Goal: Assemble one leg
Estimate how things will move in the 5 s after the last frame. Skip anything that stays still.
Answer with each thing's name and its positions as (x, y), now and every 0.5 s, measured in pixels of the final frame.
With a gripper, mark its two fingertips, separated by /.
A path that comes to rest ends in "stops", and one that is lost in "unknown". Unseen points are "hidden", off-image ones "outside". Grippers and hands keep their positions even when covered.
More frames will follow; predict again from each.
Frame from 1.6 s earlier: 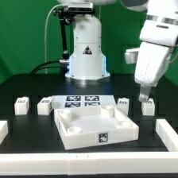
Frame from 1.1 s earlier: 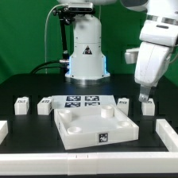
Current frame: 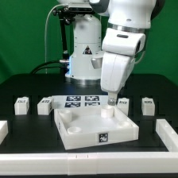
white square tabletop: (94, 126) (94, 126) (94, 126) (94, 126) (94, 126) (94, 126) (94, 125) (93, 124) (92, 126) (90, 130) (96, 132)
gripper: (113, 103)/(118, 94) (106, 102)/(106, 92) (93, 105)/(89, 93) (92, 104)/(86, 93) (90, 105)/(82, 93) (90, 114)/(83, 100) (89, 113)/(84, 103) (87, 108)/(86, 107) (87, 108)/(86, 107) (87, 113)/(87, 111) (101, 114)/(101, 113)

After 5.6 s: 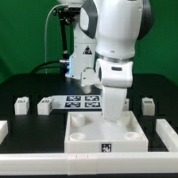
white square tabletop: (105, 133) (122, 137) (126, 138) stops
gripper: (105, 116)/(105, 114) (119, 119)/(119, 118) (123, 121)/(122, 120) (124, 125)/(122, 116) (125, 128)/(121, 114) (125, 126)/(121, 112) (127, 108)/(124, 97) (126, 109)/(124, 97) (118, 103)/(133, 96) (121, 99)/(146, 98) (137, 96)/(162, 95)

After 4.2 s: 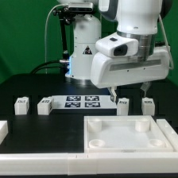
white table leg with tags: (148, 107) (148, 107) (148, 107) (148, 107) (148, 107) (148, 107) (148, 107) (148, 107) (150, 106) (146, 89) (147, 82)
gripper: (117, 101)/(138, 96) (126, 98)/(151, 97) (138, 96)/(162, 95) (133, 95)/(157, 95) (132, 94)/(156, 95) (139, 95)/(162, 96) (138, 104)/(161, 105) (138, 106)/(160, 106) (144, 106)/(154, 106) (140, 89)/(151, 89) (141, 81)/(152, 81)

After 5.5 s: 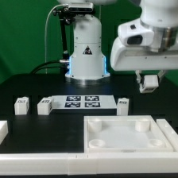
white table leg with tags: (149, 84) (149, 83) (150, 84) (153, 88) (155, 92) (154, 100) (156, 108) (154, 113) (156, 118) (158, 123) (158, 124)
gripper: (144, 83)/(155, 83) (142, 79)/(154, 78) (144, 80)/(156, 78) (141, 83)/(155, 82) (146, 88)/(160, 87) (145, 93)/(160, 91) (148, 102)/(162, 100) (145, 107)/(159, 106) (150, 109)/(164, 108) (150, 116)/(164, 114) (149, 120)/(163, 118)

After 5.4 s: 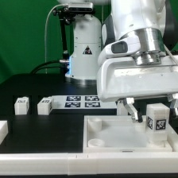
white square tabletop: (125, 137) (125, 137) (125, 137) (125, 137) (125, 137) (125, 137) (126, 138) (128, 138) (129, 138) (130, 138) (130, 138)
white table leg with tags: (157, 125) (157, 125) (157, 125) (157, 125) (157, 125) (157, 125) (159, 125) (161, 125) (162, 125) (164, 125) (165, 125)
gripper: (146, 121)/(167, 118) (140, 121)/(172, 118) (140, 122)/(171, 118) (143, 122)/(174, 116) (140, 122)/(172, 115) (144, 120)/(172, 115) (151, 119)/(166, 116) (154, 117)/(170, 118) (157, 116)/(170, 121) (148, 115)/outside (148, 120)/outside

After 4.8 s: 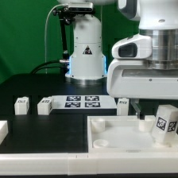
gripper: (146, 119)/outside (149, 123)/outside (152, 123)/(171, 118) (155, 122)/(168, 119) (153, 121)/(170, 122) (156, 120)/(170, 123) (150, 118)/outside (147, 121)/outside (150, 123)/outside (154, 125)/(176, 117) (159, 123)/(172, 119)

